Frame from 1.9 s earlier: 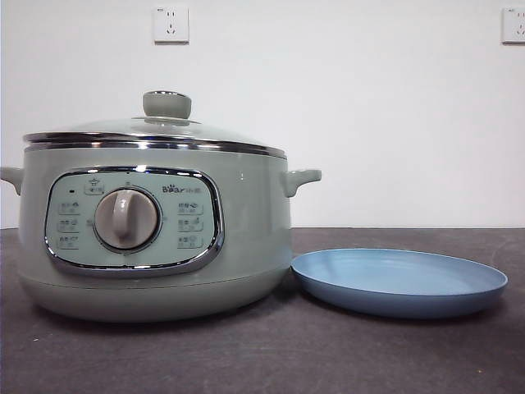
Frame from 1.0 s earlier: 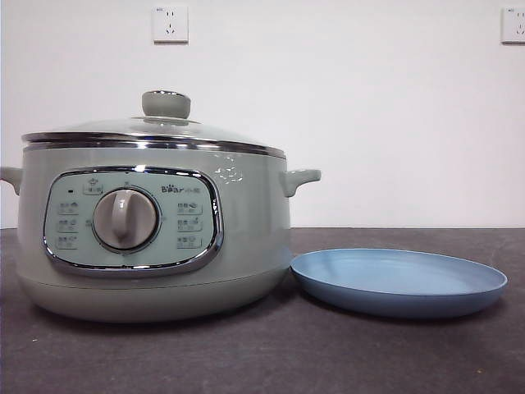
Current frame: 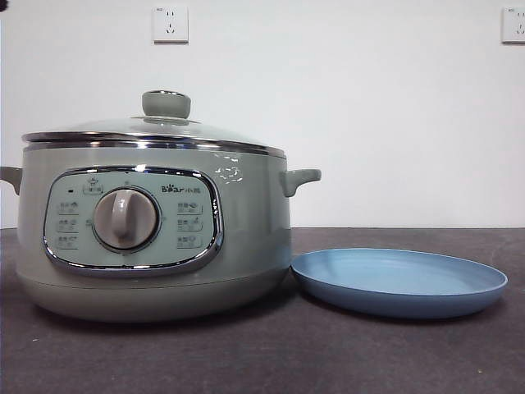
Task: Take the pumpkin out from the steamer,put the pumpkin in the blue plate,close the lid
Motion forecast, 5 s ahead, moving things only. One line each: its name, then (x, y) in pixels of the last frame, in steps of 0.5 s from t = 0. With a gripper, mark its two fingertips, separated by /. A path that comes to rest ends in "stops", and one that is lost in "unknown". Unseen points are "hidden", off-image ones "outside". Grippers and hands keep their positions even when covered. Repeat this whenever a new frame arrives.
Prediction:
glass steamer lid with knob: (155, 129) (155, 129) (155, 129) (155, 129) (155, 129) (155, 129) (151, 120) (124, 69) (92, 16) hidden hidden
left gripper: (5, 7)/(10, 0) (23, 18)/(43, 0) (59, 16)/(100, 0) (122, 61)/(174, 30) (138, 116)/(192, 104) (144, 116)/(191, 109) (144, 104)/(187, 100) (137, 84)/(180, 80) outside outside outside
right gripper: outside (502, 0)/(510, 7) (500, 0)/(517, 16) (500, 0)/(518, 16) (500, 0)/(518, 16) (500, 0)/(518, 16) (500, 0)/(518, 16) (460, 0)/(485, 24) (329, 0)/(378, 47) (184, 32)/(258, 78) (137, 142)/(217, 161)

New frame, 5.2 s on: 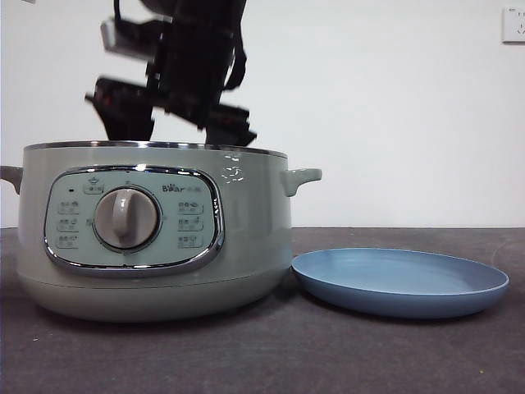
glass steamer lid with knob: hidden hidden hidden hidden hidden hidden hidden (132, 94) (151, 122) (159, 130) (157, 130)
orange pumpkin: hidden hidden (341, 61) (390, 113) (401, 226) (401, 259) stops
left gripper: outside outside outside outside outside outside outside (126, 70)/(171, 68) (147, 108)/(191, 106) (152, 118)/(195, 116) (145, 119)/(194, 109)
right gripper: (135, 190)/(215, 201) (142, 223)/(208, 226) (261, 106)/(330, 100) (351, 121)/(424, 104) (362, 232)/(434, 214) (363, 268)/(432, 251) (364, 256)/(441, 243) (394, 82)/(472, 92) (435, 0)/(500, 6) (439, 0)/(504, 9) (445, 0)/(509, 12)

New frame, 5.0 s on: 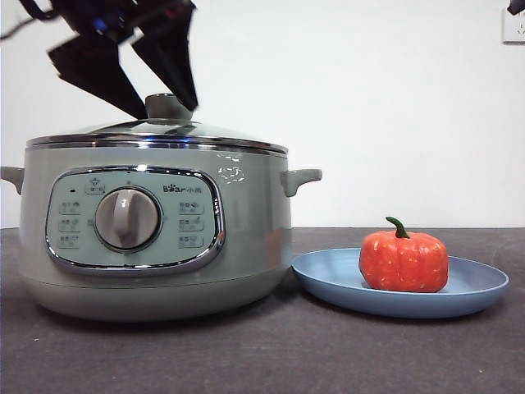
right gripper: (445, 0)/(509, 12) outside (463, 0)/(470, 6) (465, 22)/(468, 29) (466, 25)/(470, 33) (465, 25)/(470, 32) (466, 25)/(470, 32) (466, 25)/(471, 34) (468, 30)/(473, 39) (477, 27)/(482, 34) (515, 10)/(520, 16)

